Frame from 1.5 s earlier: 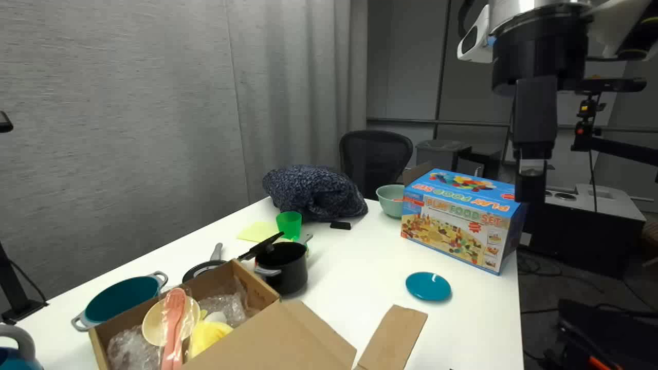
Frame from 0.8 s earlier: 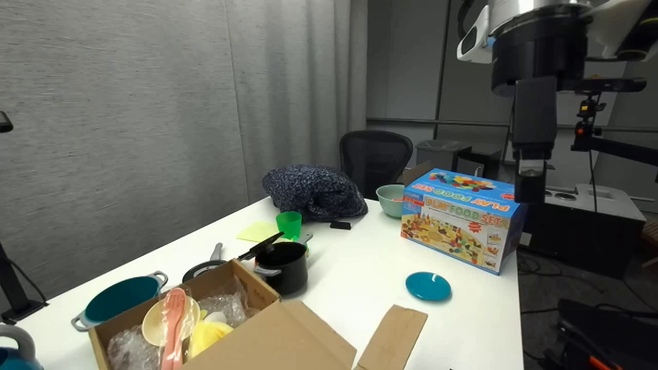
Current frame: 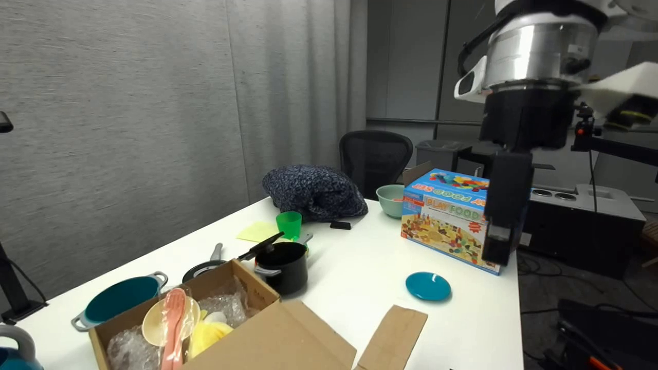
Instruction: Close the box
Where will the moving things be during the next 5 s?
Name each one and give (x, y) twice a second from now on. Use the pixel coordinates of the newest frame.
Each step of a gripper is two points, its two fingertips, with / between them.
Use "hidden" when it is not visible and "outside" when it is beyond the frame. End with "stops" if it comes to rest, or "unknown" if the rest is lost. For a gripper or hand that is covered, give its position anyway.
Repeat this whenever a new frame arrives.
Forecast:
gripper: (501, 239)/(494, 258) (516, 298)/(517, 339) (514, 324)/outside (467, 367)/outside outside outside outside outside (396, 331)/outside (410, 318)/(384, 364) outside

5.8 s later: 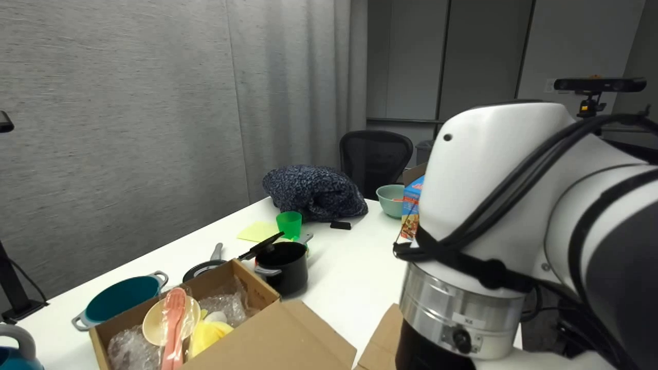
brown cardboard box: (234, 337) (234, 337) (234, 337) (234, 337) (234, 337) (234, 337) (234, 337) (234, 337) (233, 335) (229, 328) (224, 323)
gripper: outside outside outside (442, 368)/outside (428, 359)/(371, 365) (429, 362)/(371, 362) outside (435, 368)/outside (408, 367)/outside (369, 336)/(367, 336) (354, 315)/(353, 314)

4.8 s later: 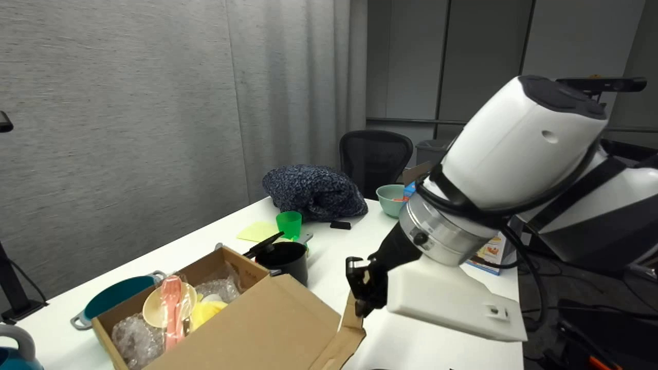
brown cardboard box: (226, 324) (221, 325) (216, 327) (210, 328) (203, 323) (195, 323) (187, 327) (183, 328) (185, 329) (185, 325) (183, 313)
gripper: (360, 313)/(359, 312) (340, 346)/(338, 345) (328, 347)/(326, 347) (350, 261)/(349, 261) (338, 212)/(336, 212) (320, 187)/(319, 186) (308, 194)/(306, 194) (308, 193)/(307, 192) (308, 202)/(306, 201) (292, 199)/(290, 199) (268, 176)/(267, 175)

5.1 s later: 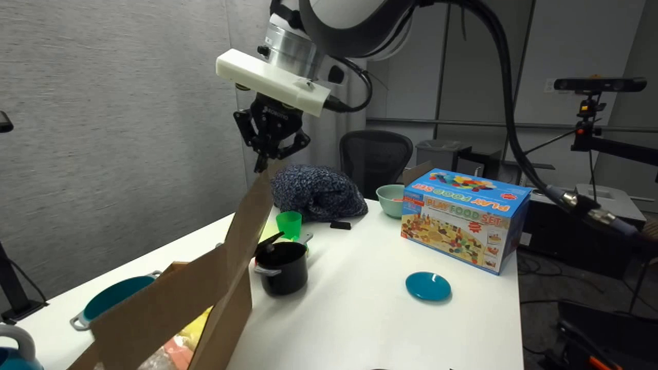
brown cardboard box: (183, 310) (201, 308) (209, 306) (208, 307) (185, 317) (218, 326) (233, 343) (237, 342) (245, 350) (253, 358) (253, 358)
gripper: (261, 171)/(260, 171) (257, 174)/(255, 173) (254, 175)/(253, 174) (251, 173)/(250, 172) (224, 170)/(222, 169) (229, 190)/(228, 189) (227, 215)/(226, 215) (249, 202)/(241, 200) (299, 199)/(258, 201) (378, 202)/(339, 218) (405, 241)/(367, 251)

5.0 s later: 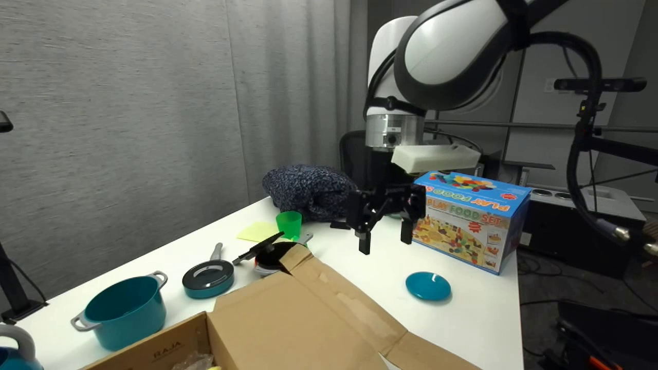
brown cardboard box: (253, 358) (253, 358) (253, 358) (253, 358) (253, 358) (258, 354) (266, 349) (273, 343) (286, 325) (276, 321) (247, 322)
gripper: (405, 241)/(367, 251) (408, 250)/(370, 259) (408, 250)/(370, 259) (393, 268)/(355, 275) (368, 294)/(328, 293) (355, 288)/(317, 281) (346, 292)/(331, 289) (342, 287)/(341, 287) (347, 256)/(347, 256) (336, 245)/(335, 245) (310, 234)/(309, 234)

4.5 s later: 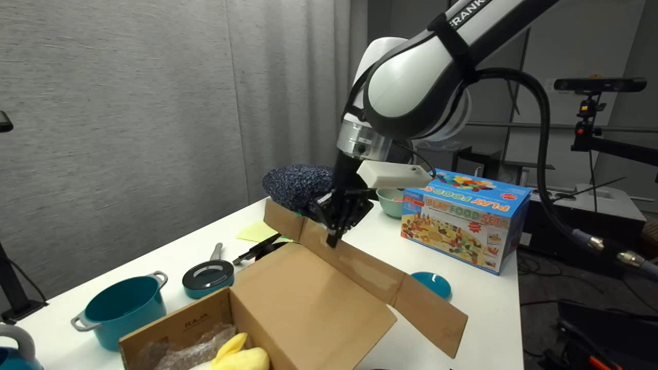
brown cardboard box: (273, 322) (245, 322) (252, 315) (263, 307) (258, 304) (253, 301) (248, 305) (240, 323) (220, 336) (195, 353) (180, 365)
gripper: (333, 244)/(332, 244) (309, 233)/(308, 233) (299, 211)/(298, 211) (311, 205)/(310, 205) (320, 211)/(319, 211) (317, 208)/(316, 208) (279, 187)/(277, 187) (230, 214)/(228, 214) (195, 218)/(193, 218) (141, 265)/(139, 265) (145, 304)/(130, 306)

